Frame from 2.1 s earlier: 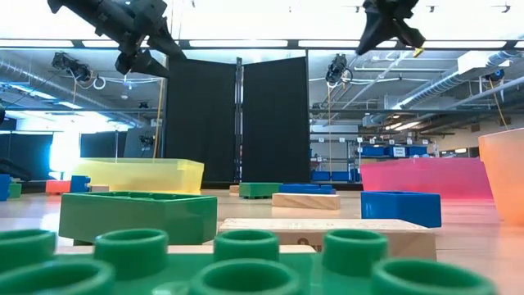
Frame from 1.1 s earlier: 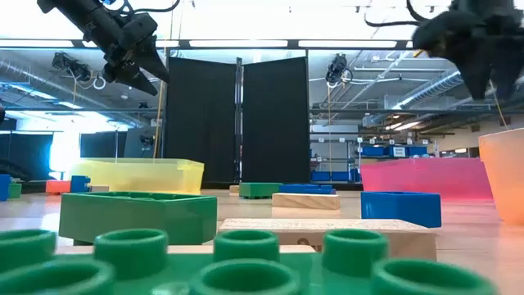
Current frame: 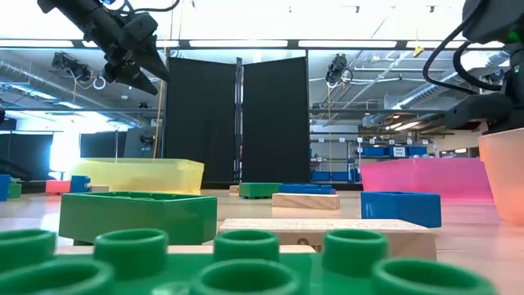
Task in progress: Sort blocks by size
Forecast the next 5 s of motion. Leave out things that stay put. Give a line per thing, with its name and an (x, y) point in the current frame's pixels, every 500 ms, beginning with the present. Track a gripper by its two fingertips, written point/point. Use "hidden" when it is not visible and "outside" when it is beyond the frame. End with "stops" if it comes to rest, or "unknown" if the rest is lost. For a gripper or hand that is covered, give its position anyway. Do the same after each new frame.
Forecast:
wooden block: hidden hidden hidden (472, 125) (400, 107) (328, 88) (262, 69) (248, 60) (248, 57) (246, 55) (245, 59)
blue toy brick: hidden (329, 185) (282, 186) stops
robot's left gripper: (157, 93)/(170, 81) (159, 91)/(171, 80) (159, 91)/(171, 81) (166, 82)/(180, 70) (172, 81)/(189, 71) (172, 82)/(190, 72) (196, 71)/(215, 51) (221, 56)/(234, 27) (234, 67)/(246, 35) (245, 62)/(251, 40) (246, 55)/(249, 46)
robot's right gripper: outside outside outside (471, 106)/(490, 110) (420, 114)/(430, 116) (334, 105)/(340, 111) (264, 73)/(268, 78) (252, 63)/(254, 68) stops

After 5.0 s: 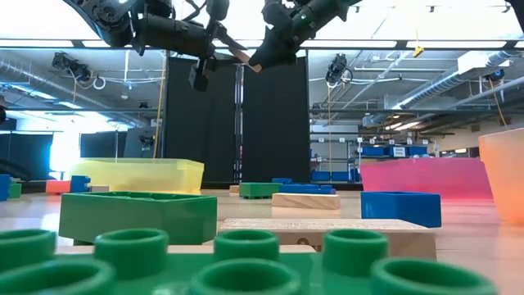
wooden block: (245, 59) (243, 57) (214, 89) (185, 121) (146, 151) (124, 157) hidden hidden hidden hidden hidden
robot's left gripper: (246, 55)/(249, 46) (245, 54)/(247, 47) (243, 55)/(245, 50) (197, 119)/(201, 116) (142, 150)/(147, 149) (125, 166)/(130, 167) (118, 176)/(127, 178) (124, 153)/(134, 156) (149, 122)/(157, 123) (126, 93)/(136, 89) (56, 96)/(70, 92)
robot's right gripper: (250, 63)/(253, 68) (246, 59)/(250, 64) (246, 61)/(251, 65) (272, 98)/(281, 101) (284, 126)/(297, 131) (260, 109)/(275, 118) (257, 106)/(271, 116) (256, 105)/(271, 116) (264, 111)/(282, 122) (279, 111)/(297, 122) (354, 104)/(369, 112)

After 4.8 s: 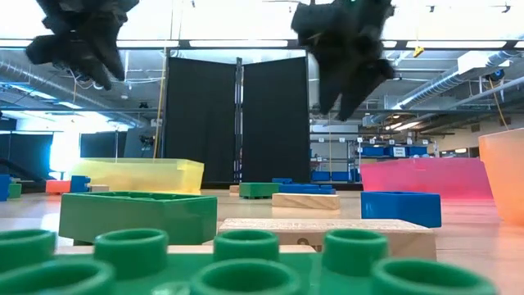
robot's left gripper: (110, 90)/(122, 82) outside outside outside outside outside outside outside (126, 59)/(133, 46) outside outside
robot's right gripper: (324, 114)/(342, 121) (396, 106)/(409, 113) (397, 109)/(402, 131) (374, 78)/(376, 112) (363, 74)/(367, 109) (363, 74)/(366, 109) (362, 73)/(365, 108) (360, 74)/(364, 108) (311, 63)/(323, 99) outside/(248, 18) outside/(261, 2)

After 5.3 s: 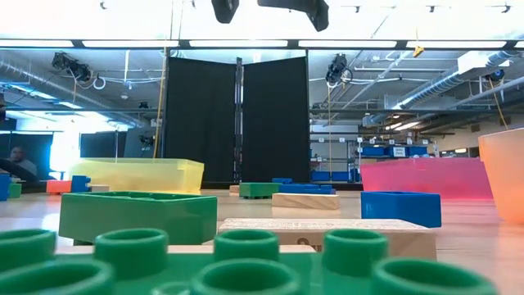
orange toy brick: hidden hidden hidden hidden hidden (319, 3) (444, 7) hidden hidden hidden hidden
robot's left gripper: outside outside outside outside outside outside outside (253, 30)/(257, 8) (160, 68)/(164, 49) outside outside
robot's right gripper: outside/(259, 7) outside/(257, 9) outside/(255, 5) outside/(256, 3) outside/(256, 2) (282, 7)/(288, 27) (444, 8)/(452, 29) outside outside outside outside

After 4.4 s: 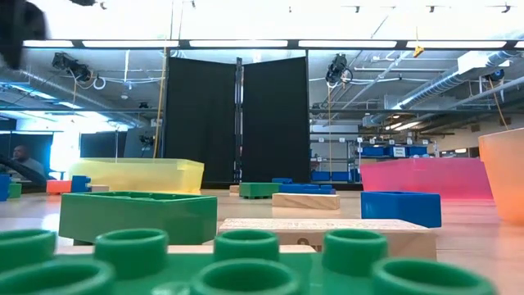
blue toy brick: hidden hidden hidden hidden hidden hidden (40, 121) (170, 0) hidden hidden hidden
robot's left gripper: (14, 69)/(7, 48) outside (5, 94)/(3, 89) outside outside outside (58, 132)/(42, 132) outside outside outside outside

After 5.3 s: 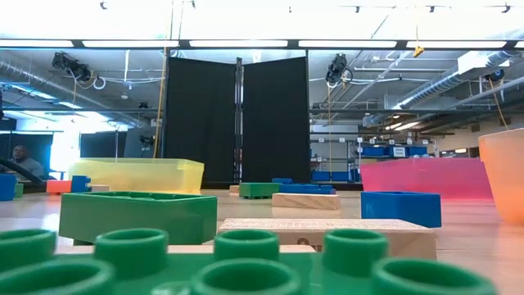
robot's left gripper: outside outside outside outside (216, 20)/outside (146, 43)/(133, 13) (128, 70)/(108, 48) (128, 79)/(109, 60) (129, 79)/(111, 60) (129, 79)/(111, 60) (130, 83)/(113, 66)
robot's right gripper: outside outside outside outside outside outside (315, 58)/(314, 62) (280, 97)/(285, 107) (278, 102)/(290, 131) (323, 101)/(311, 140) (330, 206)/(313, 211)

